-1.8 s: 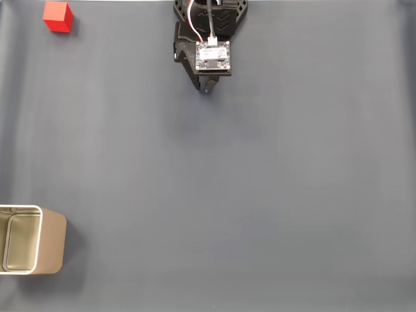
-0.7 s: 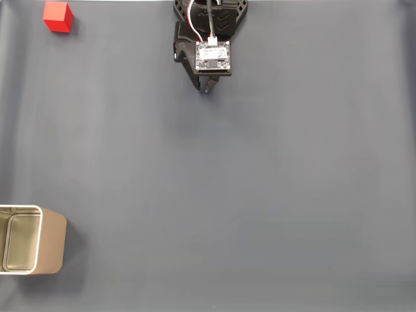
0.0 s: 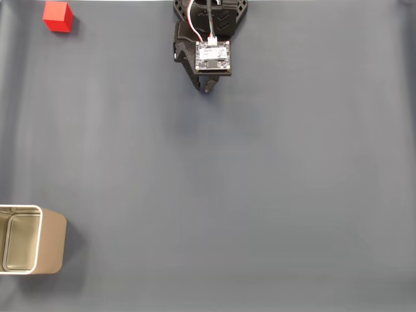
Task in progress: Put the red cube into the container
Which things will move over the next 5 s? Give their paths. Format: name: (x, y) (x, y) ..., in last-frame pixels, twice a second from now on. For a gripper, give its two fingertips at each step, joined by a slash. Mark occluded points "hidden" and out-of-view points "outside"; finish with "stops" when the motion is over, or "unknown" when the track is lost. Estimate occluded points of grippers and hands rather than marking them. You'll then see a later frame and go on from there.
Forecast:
black robot gripper: (198, 90)/(207, 92) (198, 90)/(207, 92) (198, 90)/(207, 92) (198, 93)/(206, 96) (165, 82)/(173, 87) (132, 71)/(139, 78) (100, 43)/(106, 50) (74, 0)/(79, 7) (69, 0)/(70, 16) (63, 0)/(60, 24) (60, 0)/(55, 37)

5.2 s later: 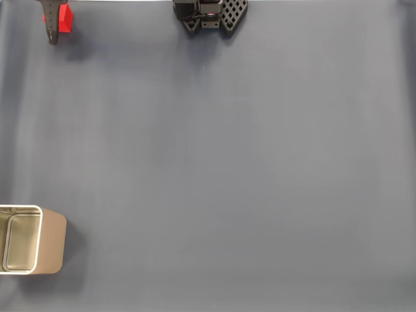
red cube: (58, 17) (58, 17) (58, 17) (57, 17) (23, 73) hidden hidden hidden hidden hidden (20, 245)
black robot gripper: (59, 0)/(53, 44) (59, 3)/(54, 39) (59, 6)/(55, 35) (58, 8)/(56, 30) (17, 70)/(30, 89) (0, 119)/(8, 138) (0, 173)/(0, 190) (0, 211)/(0, 227) (0, 221)/(3, 238) (0, 223)/(8, 243) (0, 224)/(21, 249)

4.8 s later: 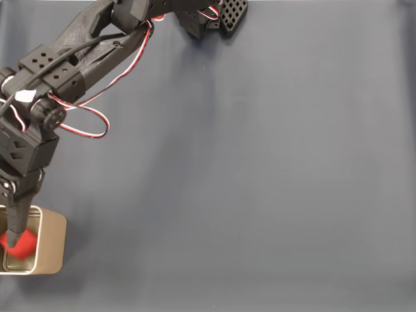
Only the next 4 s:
black robot gripper: (0, 224)/(10, 246) (0, 224)/(37, 254) (0, 224)/(34, 257) (0, 227)/(7, 241) (86, 204)/(95, 211) (167, 150)/(177, 154) (186, 125)/(197, 127) (191, 108)/(203, 111) (197, 90)/(210, 94)

